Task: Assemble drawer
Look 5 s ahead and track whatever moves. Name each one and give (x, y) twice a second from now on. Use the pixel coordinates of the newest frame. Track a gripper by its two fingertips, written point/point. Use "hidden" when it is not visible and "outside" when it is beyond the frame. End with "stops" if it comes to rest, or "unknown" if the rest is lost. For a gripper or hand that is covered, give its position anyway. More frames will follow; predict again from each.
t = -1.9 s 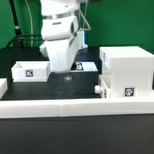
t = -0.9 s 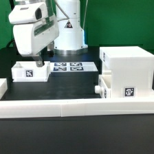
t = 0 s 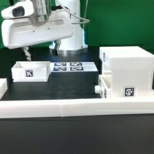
white drawer with knob: (31, 71) (31, 71) (31, 71) (31, 71) (31, 71) (31, 71) (31, 71) (32, 71) (35, 70) (40, 66) (44, 66)
gripper: (32, 60)/(53, 56) (34, 62)/(56, 59) (32, 66)/(54, 65) (33, 67)/(54, 65) (40, 72)/(60, 71) (38, 73)/(58, 71) (43, 72)/(51, 72) (47, 72)/(48, 72) (48, 71)/(50, 71) (55, 63)/(56, 63) (54, 64)/(55, 63)

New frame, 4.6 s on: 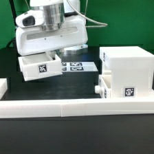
white drawer with knob: (40, 66) (45, 66) (52, 66) (61, 66) (64, 67) (81, 72) (81, 74) (85, 74) (88, 73) (91, 74) (94, 74)
gripper: (54, 64)/(56, 64) (54, 63)/(55, 63) (55, 62)/(55, 62) (52, 64)/(52, 64) (53, 66)/(53, 65) (72, 70)/(72, 69) (72, 71)/(72, 70) (73, 70)/(73, 69) (76, 71)/(76, 70) (79, 71)/(79, 71) (82, 72)/(82, 71)

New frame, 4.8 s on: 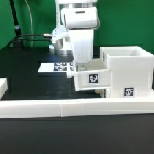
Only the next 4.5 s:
white drawer with knob: (92, 74) (95, 74) (96, 74) (96, 74) (96, 74) (96, 74) (99, 73) (111, 72) (122, 71) (122, 71)
gripper: (82, 72)/(81, 71) (83, 72)/(82, 71) (85, 71)/(85, 68) (80, 61)/(77, 55) (53, 60)/(53, 53) (53, 69)/(52, 61) (68, 76)/(68, 66) (85, 75)/(86, 65) (89, 74)/(91, 64) (66, 65)/(72, 56)

